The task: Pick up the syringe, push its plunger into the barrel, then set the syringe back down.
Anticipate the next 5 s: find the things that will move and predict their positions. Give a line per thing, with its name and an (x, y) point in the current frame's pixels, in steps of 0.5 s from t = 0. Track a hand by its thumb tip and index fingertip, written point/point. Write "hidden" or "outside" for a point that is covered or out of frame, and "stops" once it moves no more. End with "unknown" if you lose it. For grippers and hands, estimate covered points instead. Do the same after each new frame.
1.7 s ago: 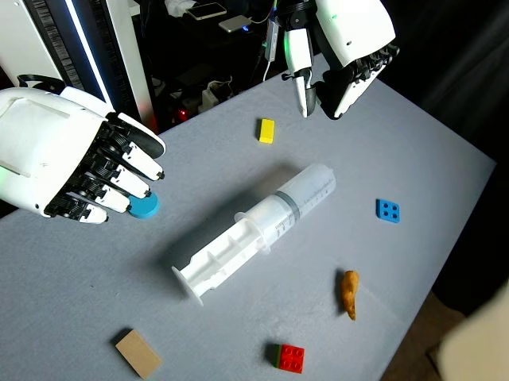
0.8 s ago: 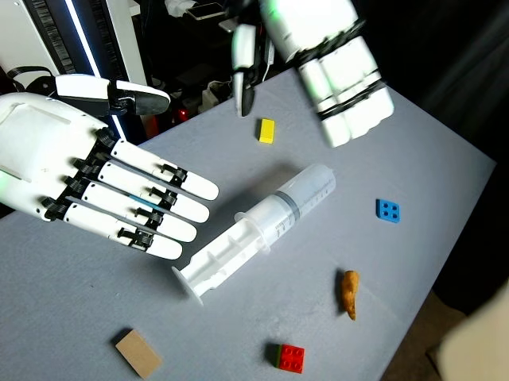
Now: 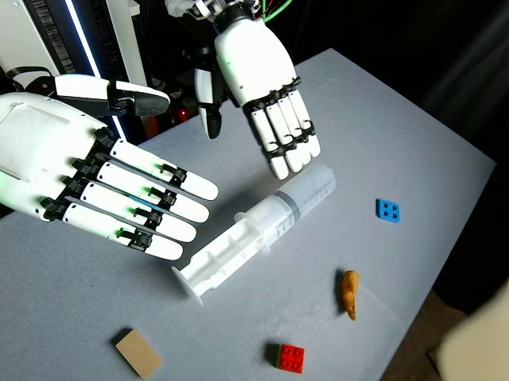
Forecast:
large clear plastic syringe: (260, 228) (260, 228) (260, 228) (260, 228) (256, 224) (248, 217) stops
left robot hand: (169, 103)/(217, 193) (169, 102)/(217, 192) (169, 101)/(218, 192) (169, 101)/(218, 191) (169, 98)/(219, 189) (169, 96)/(220, 188) (170, 97)/(219, 191) (172, 101)/(218, 198) (173, 104)/(217, 206) (172, 109)/(214, 208) (171, 110)/(211, 211)
right robot hand: (212, 137)/(282, 178) (215, 154)/(283, 193) (218, 171)/(285, 208) (221, 187)/(287, 222) (226, 197)/(292, 229) (231, 202)/(294, 234) (235, 204)/(298, 236) (235, 207)/(297, 240) (235, 209)/(297, 244) (235, 210)/(282, 232) (233, 211)/(275, 232)

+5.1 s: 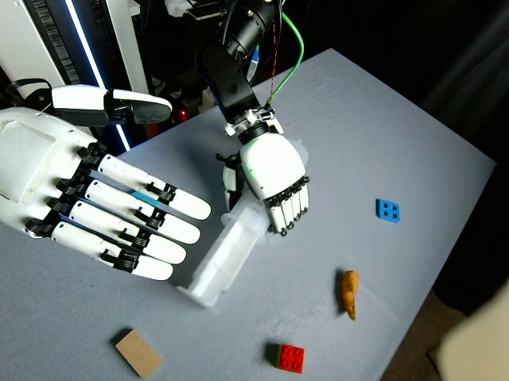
large clear plastic syringe: (249, 221) (262, 233) (254, 236) (239, 232) (252, 236) (264, 240) (270, 240) (277, 240) (285, 238) (297, 233) (324, 220)
left robot hand: (171, 110)/(210, 212) (170, 99)/(190, 245) (161, 125)/(150, 306) (142, 162)/(98, 369) (135, 183)/(95, 359) (140, 205)/(109, 349) (161, 208)/(139, 345) (183, 211)/(170, 341) (199, 201)/(186, 337) (219, 183)/(205, 320) (262, 162)/(255, 294)
right robot hand: (233, 211)/(274, 233) (245, 219)/(291, 243) (239, 217)/(284, 250) (229, 211)/(269, 253) (243, 214)/(282, 257) (255, 216)/(293, 261) (259, 217)/(301, 261) (264, 217)/(309, 261) (270, 220)/(317, 261) (275, 218)/(322, 260) (286, 217)/(336, 256)

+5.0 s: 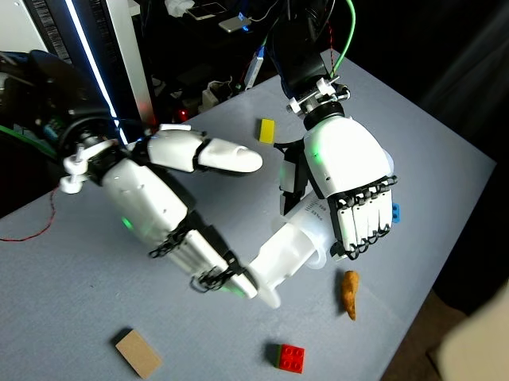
large clear plastic syringe: (324, 220) (333, 212) (335, 206) (314, 209) (293, 209) (281, 208) (282, 212) (281, 217) (277, 221) (273, 225) (271, 226)
left robot hand: (262, 162)/(255, 294) (278, 150)/(276, 273) (285, 140)/(287, 261) (255, 138)/(260, 283) (234, 131)/(248, 277) (226, 128)/(252, 245) (212, 145)/(249, 238) (201, 158)/(246, 231) (201, 156)/(247, 229) stops
right robot hand: (286, 217)/(336, 256) (287, 217)/(337, 255) (284, 217)/(333, 255) (267, 216)/(309, 257) (248, 215)/(286, 257) (238, 216)/(272, 255) (241, 220)/(276, 257) (241, 222)/(279, 260) (232, 219)/(281, 271) (222, 216)/(282, 282) (234, 209)/(306, 272)

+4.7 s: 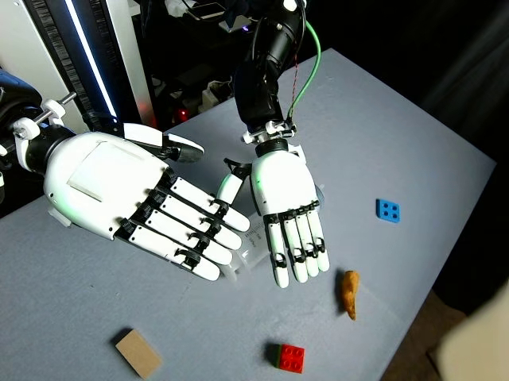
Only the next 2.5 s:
left robot hand: (203, 152)/(248, 226) (203, 152)/(249, 227) (204, 152)/(249, 227) (201, 162)/(233, 223) (197, 175)/(213, 217) (193, 189)/(193, 212)
right robot hand: (218, 214)/(283, 287) (245, 206)/(321, 263) (272, 197)/(358, 240) (287, 183)/(358, 211) (300, 167)/(348, 182) (312, 151)/(338, 152)

